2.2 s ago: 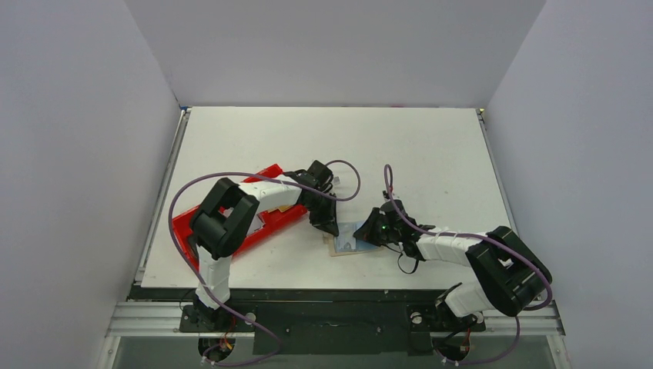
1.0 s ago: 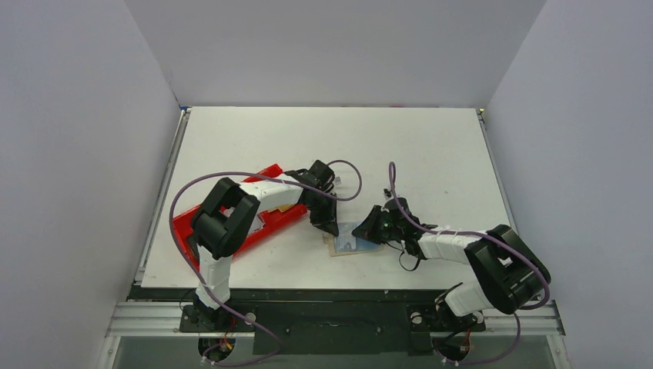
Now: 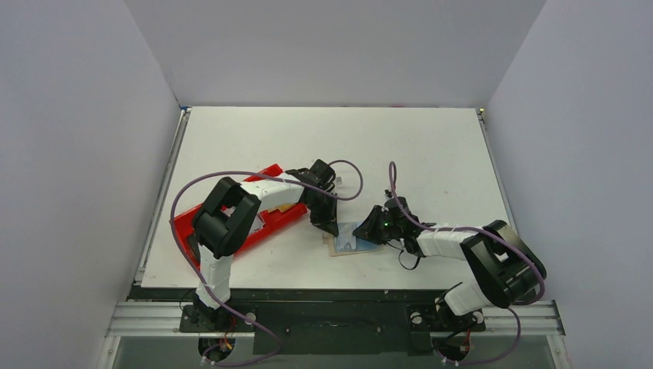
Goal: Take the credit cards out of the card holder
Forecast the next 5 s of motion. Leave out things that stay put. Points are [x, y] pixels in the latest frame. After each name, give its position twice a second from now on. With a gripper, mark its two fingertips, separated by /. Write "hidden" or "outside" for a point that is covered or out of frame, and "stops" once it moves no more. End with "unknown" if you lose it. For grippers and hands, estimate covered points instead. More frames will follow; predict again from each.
silver credit card: [346, 237] [345, 237] [345, 236] [345, 235] [345, 236] [344, 236] [344, 236] [345, 236] [350, 237] [355, 237] [361, 236]
robot's right gripper: [353, 233]/[354, 234] [352, 233]/[352, 233] [352, 232]/[352, 232] [352, 232]/[352, 232] [351, 232]/[351, 232] [350, 232]/[350, 232] [349, 232]/[349, 233] [352, 229]/[352, 229] [359, 232]/[359, 232] [364, 233]/[364, 233] [369, 232]/[369, 232]

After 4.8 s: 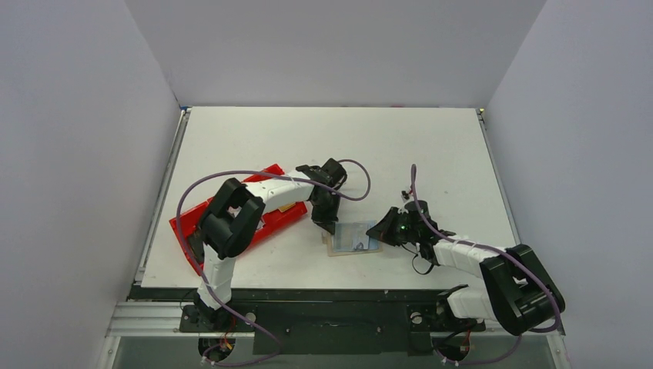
silver credit card: [359, 236] [364, 235] [365, 235] [360, 224] [352, 205] [349, 202] [326, 195] [270, 203] [243, 214] [244, 218] [245, 219]
robot's left gripper: [334, 232]/[334, 232] [334, 231]/[334, 231] [335, 215]/[343, 215] [334, 210]/[342, 208] [343, 207]/[350, 204] [350, 202]/[350, 202] [335, 198]/[335, 198] [270, 194]/[270, 194] [238, 216]/[238, 216] [243, 214]/[244, 214] [228, 212]/[236, 205]
robot's right gripper: [367, 232]/[367, 232] [371, 231]/[371, 231] [372, 230]/[372, 230] [367, 219]/[367, 219] [360, 200]/[360, 200] [357, 200]/[357, 200] [357, 191]/[366, 200] [362, 195]/[374, 204] stops

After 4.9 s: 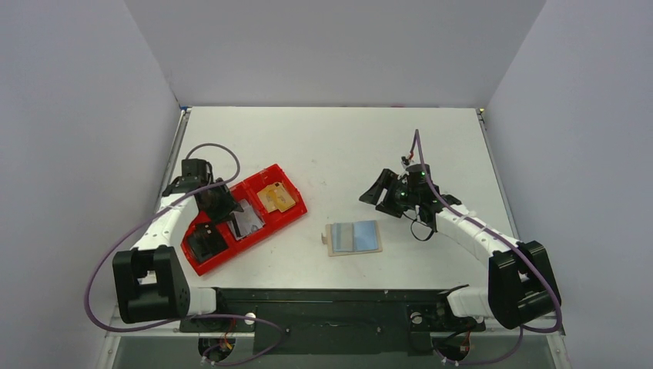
robot's left gripper: [234, 217]/[241, 211] [230, 196]/[241, 190] [270, 201]/[283, 199] [288, 210]/[301, 208] [288, 210]/[300, 209] [288, 210]/[300, 209] [288, 211]/[301, 210] [305, 214]/[317, 213] [330, 221]/[341, 220] [337, 224]/[348, 222] [342, 225]/[353, 223]
robot's right gripper: [361, 198]/[373, 206] [355, 202]/[368, 209] [344, 215]/[360, 220] [339, 219]/[356, 222] [336, 226]/[353, 228] [334, 236]/[349, 236] [339, 236]/[346, 236] [345, 235]/[345, 235] [343, 234]/[343, 234] [340, 234]/[342, 235] [343, 232]/[349, 234]

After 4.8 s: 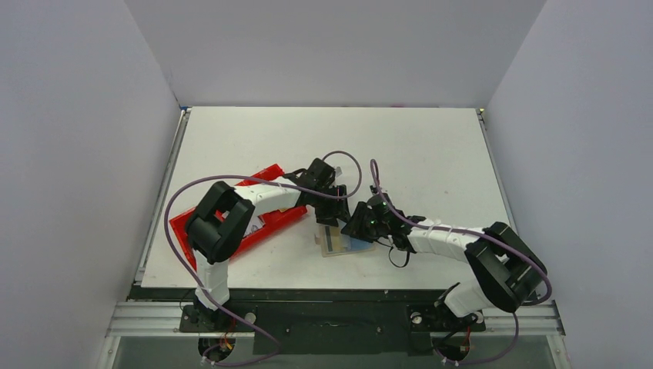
robot's left gripper: [340, 224]/[351, 222] [349, 223]/[360, 221] [357, 227]/[368, 225] [354, 216]/[365, 215] [335, 220]/[347, 219] [323, 227]/[333, 226] [318, 233]/[324, 232] [316, 237]/[317, 237] stops
robot's right gripper: [342, 231]/[347, 233] [347, 231]/[356, 235] [360, 225]/[372, 229] [363, 225]/[375, 229] [362, 223]/[374, 228] [357, 225]/[369, 229] [353, 229]/[365, 232] [333, 229]/[345, 230] [332, 241]/[345, 240] stops

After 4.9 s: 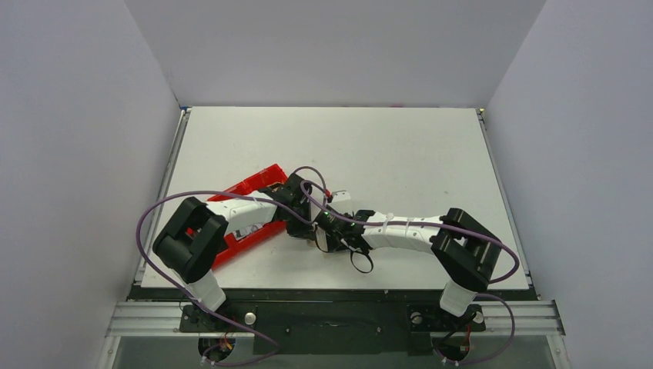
robot's left gripper: [314, 238]/[314, 238] [314, 239]/[314, 239] [315, 233]/[316, 233] [319, 224]/[326, 223] [315, 238]/[325, 236] [321, 237]/[329, 235] [327, 235]/[328, 235] [330, 229]/[335, 229] [336, 228]/[342, 227] [346, 232]/[354, 232] [347, 234]/[358, 234]
robot's right gripper: [333, 243]/[341, 242] [341, 240]/[342, 240] [339, 238]/[339, 238] [335, 236]/[335, 236] [335, 236]/[335, 236] [335, 236]/[335, 236] [337, 236]/[340, 238] [342, 231]/[347, 233] [349, 229]/[354, 231] [358, 230]/[363, 232] [365, 230]/[370, 232]

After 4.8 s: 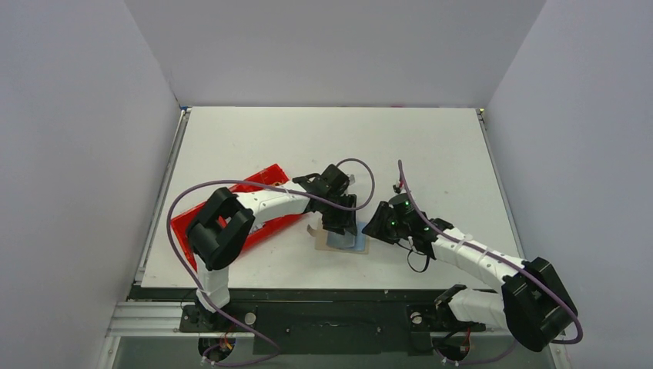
robot's left gripper: [346, 233]/[356, 233] [353, 232]/[366, 232] [340, 224]/[354, 223] [337, 228]/[343, 227] [341, 231]/[346, 230] [341, 232]/[343, 231] stops
robot's right gripper: [364, 231]/[369, 233] [368, 230]/[372, 232] [358, 233]/[361, 234] [356, 234]/[357, 235] stops

